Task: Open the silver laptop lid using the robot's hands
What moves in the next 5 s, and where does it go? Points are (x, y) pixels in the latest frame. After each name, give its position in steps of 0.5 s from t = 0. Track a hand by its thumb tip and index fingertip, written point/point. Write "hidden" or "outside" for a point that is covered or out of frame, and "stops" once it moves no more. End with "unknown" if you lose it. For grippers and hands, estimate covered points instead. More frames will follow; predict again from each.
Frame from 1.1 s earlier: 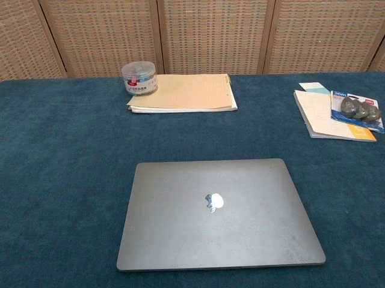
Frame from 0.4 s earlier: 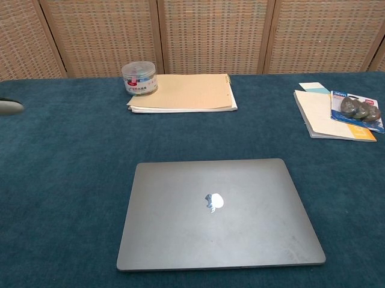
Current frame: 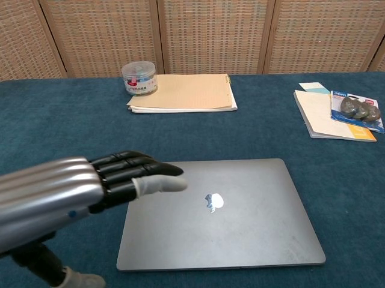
silver laptop: (217, 213) (217, 213) (217, 213) (217, 213) (217, 210) (221, 194) (222, 173) (220, 163) (219, 161) (218, 158) (217, 158)
left robot hand: (103, 281)/(186, 184) (169, 275)/(245, 212) (197, 276)/(271, 222) (211, 277)/(281, 226) (219, 270)/(282, 220) (227, 229)/(280, 185) (228, 181)/(269, 134) (222, 161)/(258, 116) (222, 152)/(260, 107) (220, 142)/(257, 98) (219, 141)/(255, 97)
right robot hand: outside outside outside outside outside outside outside outside (384, 161)/(350, 169) (352, 168)/(310, 181) (318, 174)/(283, 186)

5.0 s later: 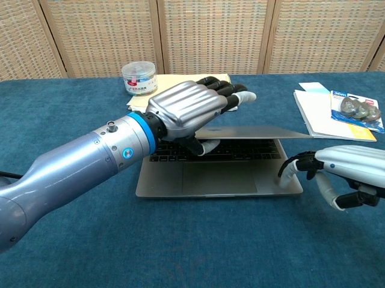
silver laptop: (217, 158) (217, 158) (216, 149) (215, 133) (215, 123) stops
left robot hand: (219, 141)/(255, 97) (217, 138)/(253, 94) (212, 113)/(250, 70) (196, 84)/(230, 42) (183, 60)/(215, 19) (184, 53)/(214, 12) (181, 49)/(209, 9) (176, 48)/(204, 6) (167, 38)/(196, 0) outside outside
right robot hand: (318, 174)/(283, 186) (309, 182)/(277, 194) (306, 185)/(275, 199) (296, 188)/(266, 203) (292, 187)/(262, 202) (289, 186)/(259, 202) (288, 186)/(259, 202) (294, 177)/(262, 193) (311, 149)/(272, 164) outside outside

